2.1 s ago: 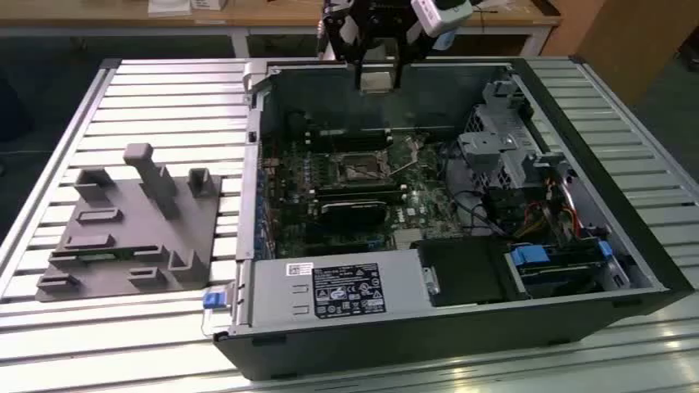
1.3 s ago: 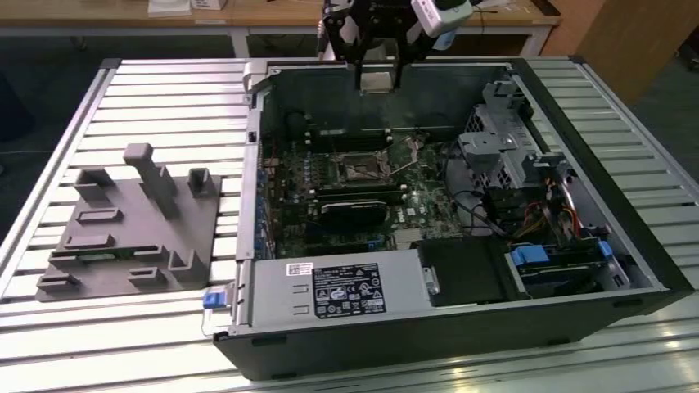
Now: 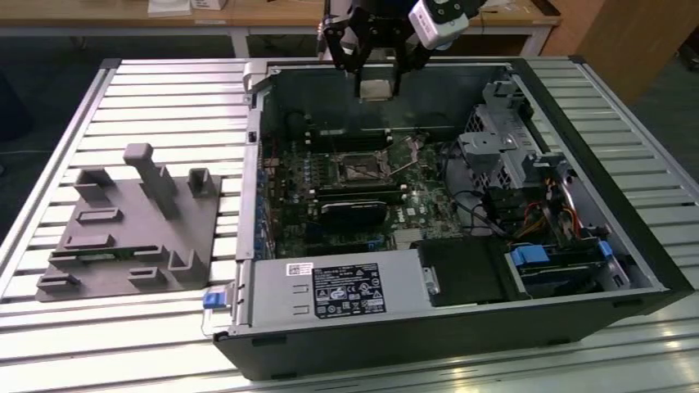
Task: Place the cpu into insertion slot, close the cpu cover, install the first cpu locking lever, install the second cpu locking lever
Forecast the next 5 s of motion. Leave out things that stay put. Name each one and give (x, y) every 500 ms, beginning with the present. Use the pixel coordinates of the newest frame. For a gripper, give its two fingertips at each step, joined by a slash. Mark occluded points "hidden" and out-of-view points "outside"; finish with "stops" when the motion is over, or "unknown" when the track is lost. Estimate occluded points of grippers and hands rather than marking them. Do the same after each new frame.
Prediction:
silver square CPU: (376, 90) (375, 94) (374, 99) (374, 102) (373, 105) (373, 108) (372, 111) (372, 115) (371, 118) stops
gripper: (391, 101)/(360, 102) (390, 105)/(359, 106) (390, 109)/(359, 110) (389, 112)/(359, 113) (389, 116)/(359, 117) (388, 119)/(358, 120) (388, 122)/(358, 123) (387, 125)/(358, 126) (387, 128)/(357, 129) stops

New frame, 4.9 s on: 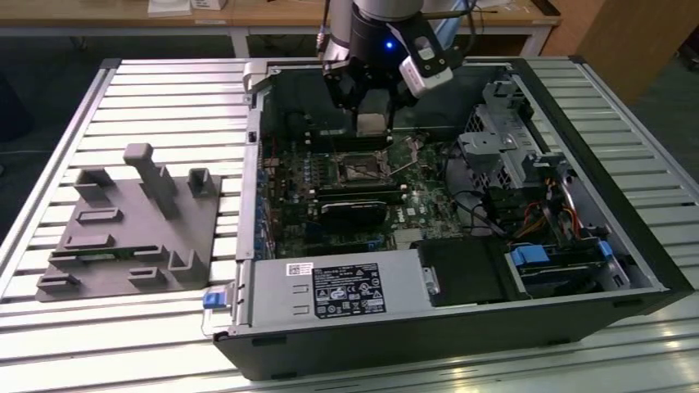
silver square CPU: (371, 123) (370, 126) (370, 128) (370, 131) (369, 135) (369, 138) (368, 142) (367, 146) (367, 149) stops
gripper: (386, 132)/(357, 134) (386, 135)/(357, 136) (385, 137)/(357, 138) (385, 139)/(356, 141) (384, 144)/(356, 145) (383, 147)/(355, 148) (382, 150)/(355, 151) (381, 154)/(354, 155) (380, 157)/(353, 159) stops

